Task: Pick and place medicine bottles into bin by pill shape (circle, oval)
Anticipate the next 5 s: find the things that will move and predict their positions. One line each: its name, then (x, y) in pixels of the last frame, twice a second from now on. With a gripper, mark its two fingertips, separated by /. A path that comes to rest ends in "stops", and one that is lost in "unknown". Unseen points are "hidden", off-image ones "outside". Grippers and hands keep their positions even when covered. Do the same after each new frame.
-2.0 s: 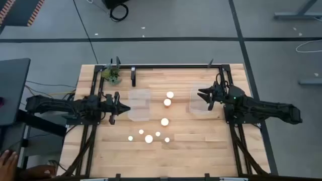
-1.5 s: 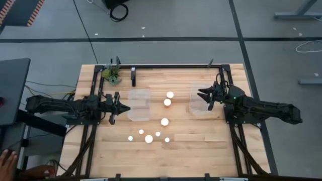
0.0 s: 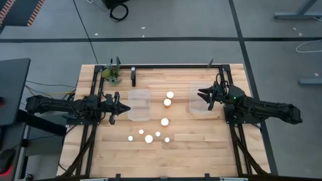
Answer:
robot's right gripper: (197, 93)/(198, 90) (197, 93)/(198, 90) (197, 93)/(198, 90) (197, 93)/(198, 90) (197, 93)/(198, 90) (197, 93)/(198, 90) (197, 93)/(198, 90) (198, 92)/(198, 90) (197, 94)/(197, 91) (187, 93)/(188, 89) (175, 100)/(176, 96)

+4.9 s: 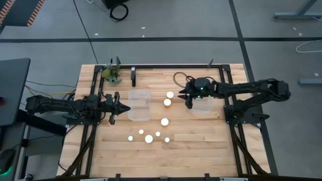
orange pill bottle with white cap: (165, 123) (165, 123) (165, 123) hidden hidden hidden hidden hidden hidden (183, 97) (194, 91)
robot's right gripper: (177, 97)/(178, 93) (167, 113)/(166, 108) (164, 122)/(162, 113) (162, 127)/(160, 119) (164, 126)/(162, 118) (166, 125)/(164, 117) (166, 125)/(164, 117) (167, 121)/(165, 114) (170, 110)/(169, 103) (183, 100)/(183, 92) (193, 92)/(196, 86)

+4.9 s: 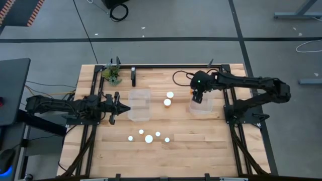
orange pill bottle with white cap: (193, 91) (199, 89) hidden hidden hidden (205, 90) stops
robot's right gripper: (192, 93)/(194, 87) (197, 91)/(200, 86) (196, 93)/(200, 88) (199, 92)/(203, 87) (196, 88)/(201, 82) (199, 89)/(203, 83) (199, 88)/(204, 82) (187, 92)/(191, 85) (171, 97)/(172, 89) (165, 107)/(164, 99) (164, 110)/(163, 100)

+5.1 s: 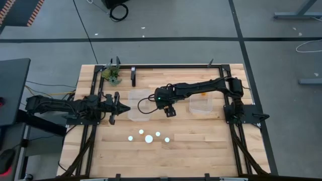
robot's right gripper: (165, 110)/(162, 100) (166, 109)/(163, 99) (167, 110)/(164, 101) (167, 109)/(165, 101) (168, 107)/(166, 99) (166, 110)/(164, 101) (168, 111)/(166, 101) (167, 110)/(166, 102) (169, 109)/(168, 102) (172, 105)/(171, 98) (177, 99)/(178, 91)

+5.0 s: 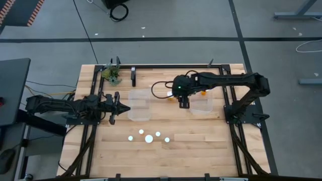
orange pill bottle with white cap: hidden (191, 93) (193, 96) (195, 99) (196, 102) stops
robot's right gripper: (177, 99)/(178, 91) (189, 96)/(190, 88) (195, 95)/(198, 89) (194, 101)/(197, 95) (194, 107)/(195, 100) (194, 107)/(195, 101) (194, 107)/(195, 99) (194, 106)/(196, 98) (191, 101)/(193, 93) (181, 99)/(182, 91) (177, 99)/(178, 91)

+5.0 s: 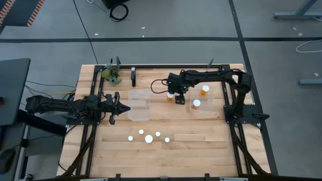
orange pill bottle with white cap: (170, 96) hidden hidden hidden hidden hidden hidden hidden hidden (196, 90) (196, 90)
robot's right gripper: (177, 99)/(178, 91) (172, 101)/(172, 91) (169, 101)/(169, 92) (168, 101)/(168, 94) (170, 100)/(170, 93) (171, 95)/(172, 89) (179, 93)/(180, 87) (188, 94)/(190, 87) (196, 96)/(198, 91) stops

